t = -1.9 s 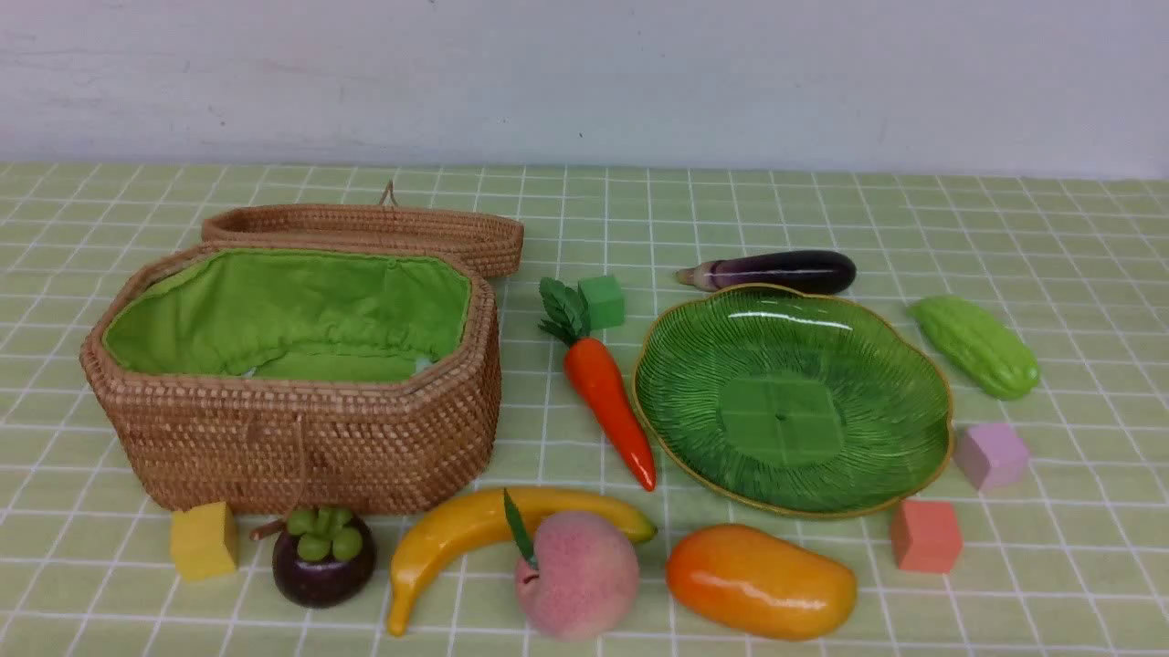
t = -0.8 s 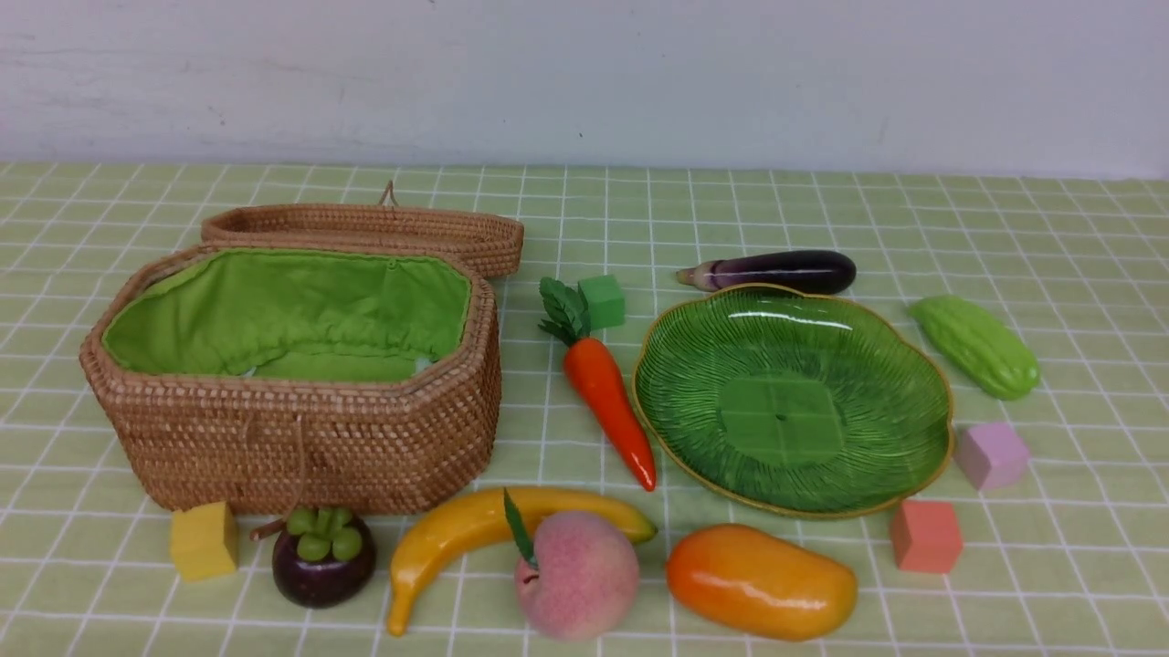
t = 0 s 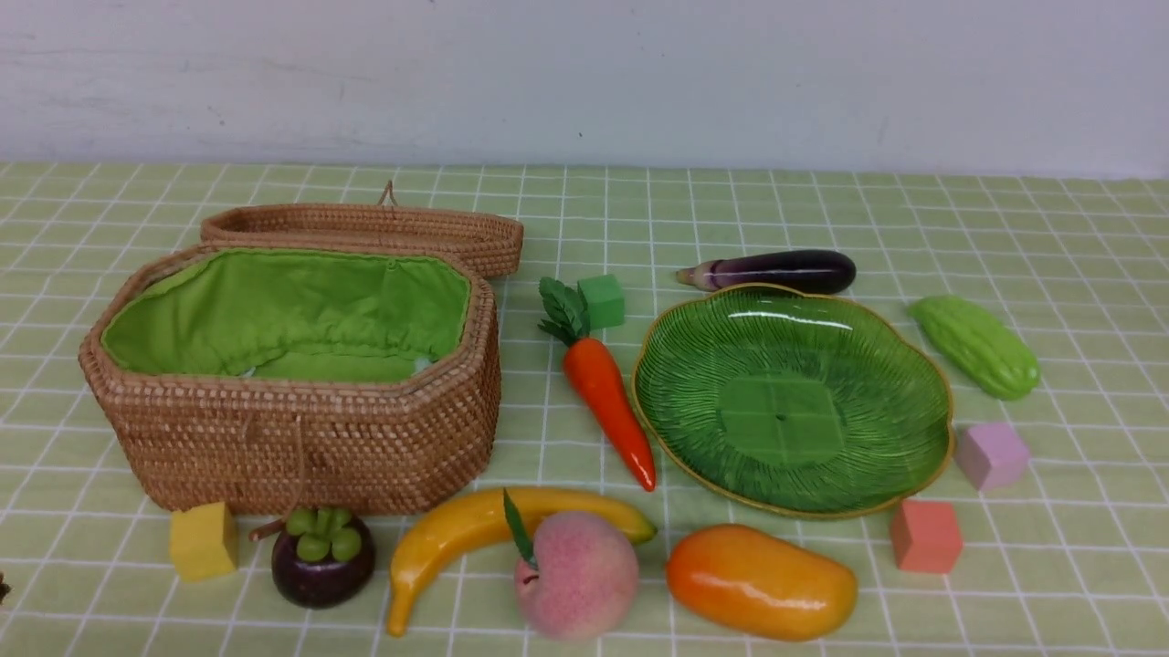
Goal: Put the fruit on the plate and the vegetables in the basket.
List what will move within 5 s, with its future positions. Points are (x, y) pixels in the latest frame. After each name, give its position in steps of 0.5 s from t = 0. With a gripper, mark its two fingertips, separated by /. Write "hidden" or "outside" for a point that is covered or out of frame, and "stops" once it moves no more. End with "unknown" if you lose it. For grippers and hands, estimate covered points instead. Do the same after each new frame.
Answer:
robot's left gripper: outside (125, 535)/(125, 535) (183, 528)/(183, 528) (206, 530)/(214, 532) (269, 589)/(320, 615) (274, 545)/(372, 575) (296, 539)/(383, 575) (307, 555)/(382, 587) (309, 556)/(379, 587) (305, 559)/(376, 591) (294, 563)/(364, 597)

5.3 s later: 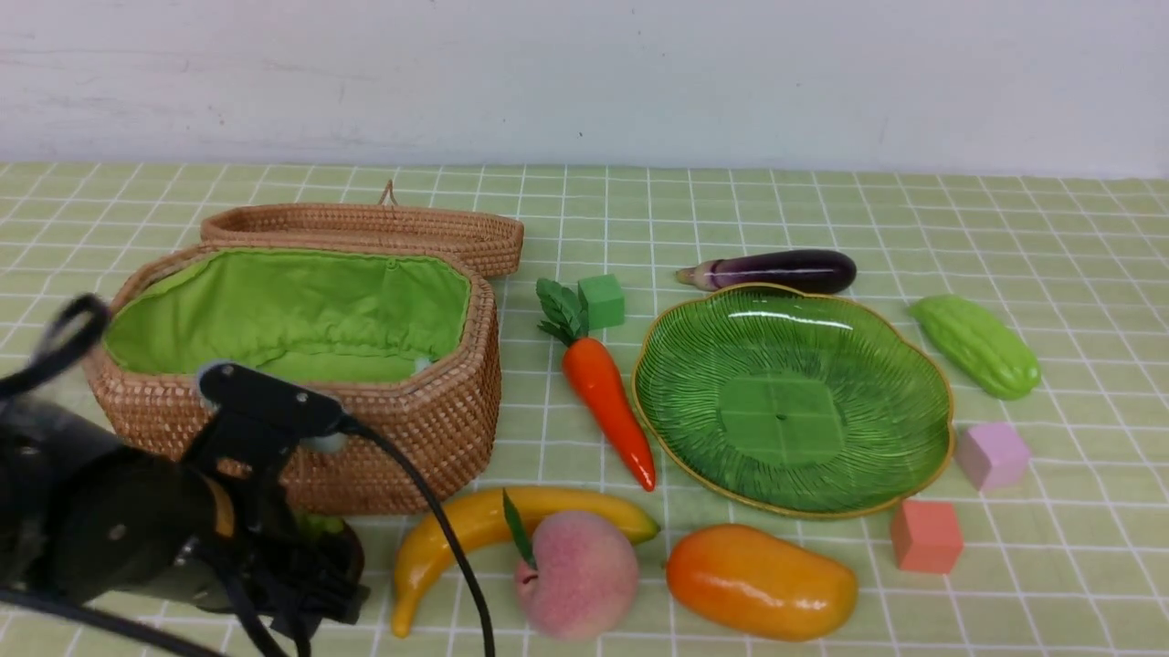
dark purple mangosteen: (314, 558) (276, 485) (524, 374) (785, 376) (810, 388) (835, 399) (856, 406) (863, 395) stops
robot's left gripper: (272, 562)/(345, 596) (215, 486)/(295, 535) (483, 360)/(538, 420) (745, 362)/(794, 422) (780, 354)/(828, 405) (776, 336)/(837, 402) (694, 271)/(694, 271) (403, 549)/(403, 549) (472, 574)/(510, 604) (559, 486)/(619, 583) (563, 501)/(612, 600)

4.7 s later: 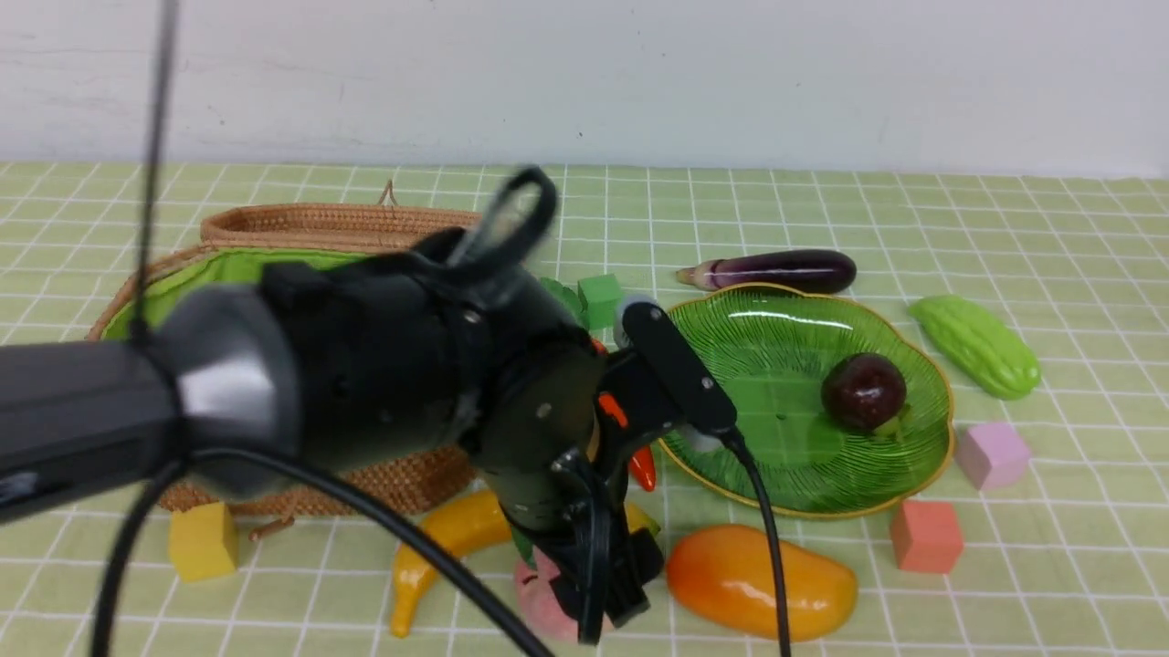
pink peach: (575, 573) (577, 569) (565, 562) (648, 479) (800, 347) (800, 391) (798, 418) (798, 432) (797, 431) stops
robot's left gripper: (559, 481)/(614, 582) (570, 510)/(616, 606) (573, 505)/(614, 594) (567, 466)/(616, 557) (755, 316)/(831, 388) (786, 361)/(846, 428) (785, 320)/(852, 395) (655, 369)/(655, 369) (446, 577)/(451, 582) (394, 544)/(474, 594) (404, 540)/(481, 585)

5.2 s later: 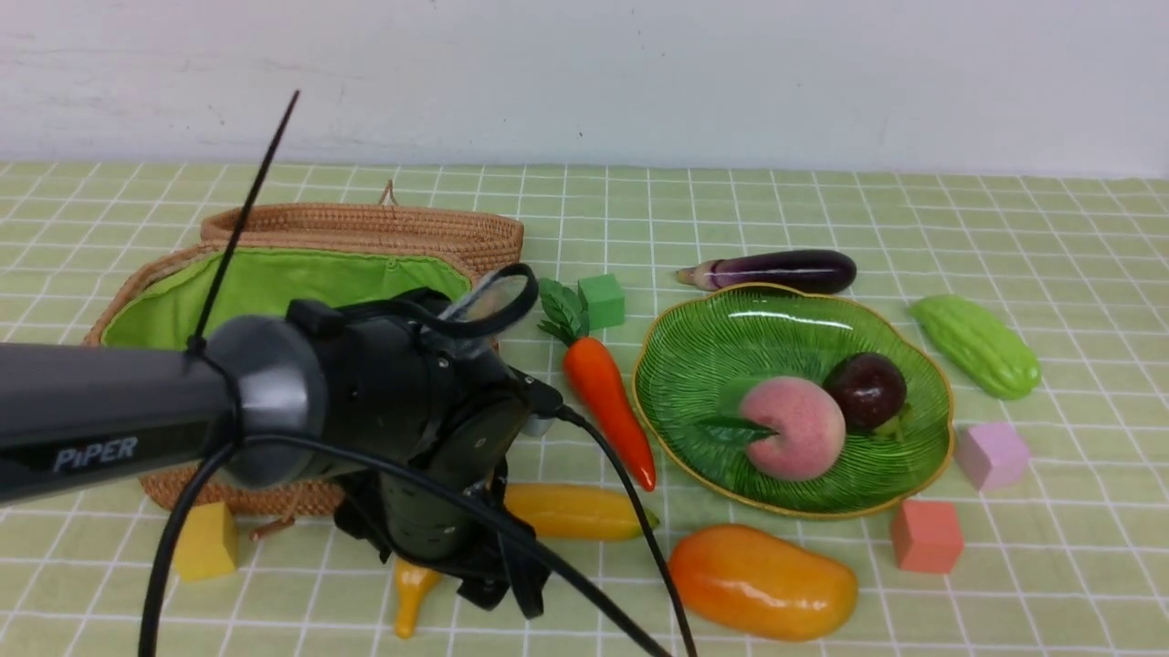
yellow banana: (508, 526) (515, 528) (519, 532) (512, 509) (524, 471) (677, 358) (817, 274) (818, 296) (805, 312) (763, 352) (762, 370)
robot's left gripper: (406, 540)/(481, 585) (416, 557)/(481, 598) (422, 568)/(461, 593) (414, 551)/(456, 574) (402, 529)/(450, 551) (542, 357)/(592, 379) (706, 304)/(746, 328) (717, 316)/(750, 340) (700, 298)/(740, 326) (671, 294)/(737, 337) (682, 178)/(682, 178)

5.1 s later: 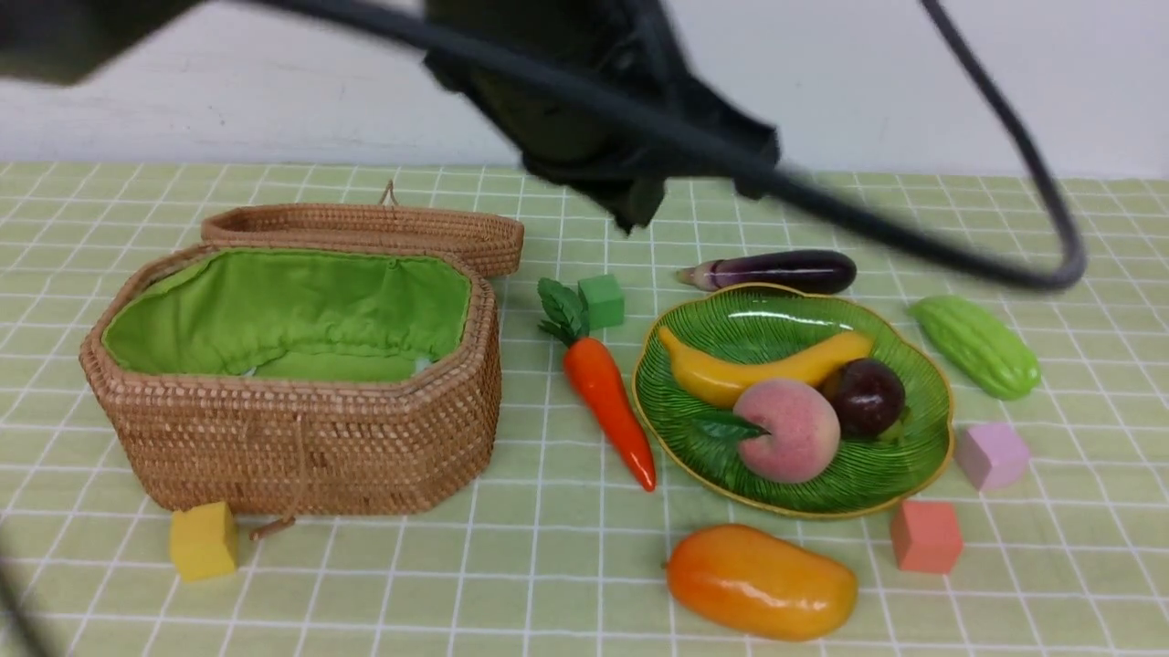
orange mango: (760, 580) (760, 580) (760, 580) (760, 580) (760, 580) (760, 580) (760, 582) (760, 584) (752, 589) (748, 610) (815, 477)
robot's left gripper: (640, 208)/(640, 208) (518, 392)/(518, 392) (482, 440)/(482, 440) (319, 536)/(319, 536) (269, 557)/(269, 557) (260, 578)/(260, 578) (260, 578)/(260, 578) (259, 581)/(259, 581) (258, 583)/(259, 583) stops
robot's right gripper: outside outside outside (1057, 494)/(1063, 491) (843, 602)/(872, 553) (766, 626)/(812, 536) (766, 629)/(807, 542) (756, 641)/(796, 556) (737, 649)/(780, 568) outside/(779, 612) (719, 539)/(782, 483)

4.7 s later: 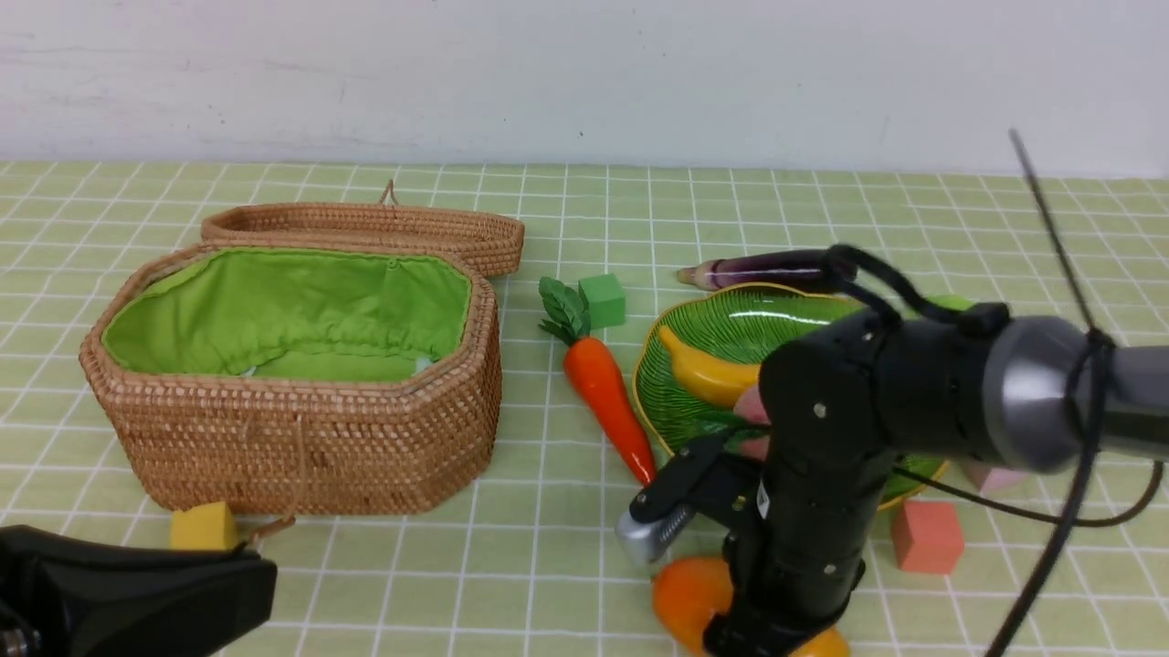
pink peach: (785, 431) (785, 431) (785, 431) (787, 434) (798, 451) stops
yellow banana: (762, 374) (762, 374) (762, 374) (762, 378) (766, 396) stops
orange mango: (749, 620) (858, 381) (854, 298) (809, 304) (764, 336) (734, 346) (726, 353) stops
light green bitter gourd: (975, 345) (975, 345) (975, 345) (975, 345) (975, 345) (975, 345) (975, 345) (915, 295) (813, 211) (602, 148) (278, 215)
robot's left gripper: (258, 583)/(259, 583) (255, 592)/(255, 592) (255, 593)/(255, 593) (255, 593)/(255, 594) (254, 593)/(256, 594) (257, 589)/(259, 591) (260, 584)/(262, 586) (268, 593)/(270, 596) (259, 591)/(261, 594) (151, 525)/(154, 527) outside
robot's right gripper: outside/(783, 635) (821, 372)/(900, 345) (790, 339)/(858, 325) (771, 341)/(848, 320) (839, 282)/(908, 262) (999, 334)/(1073, 332) (957, 359)/(1038, 352) (953, 372)/(1010, 367) (982, 288)/(1046, 282) (592, 201)/(645, 162) (300, 292)/(344, 231)

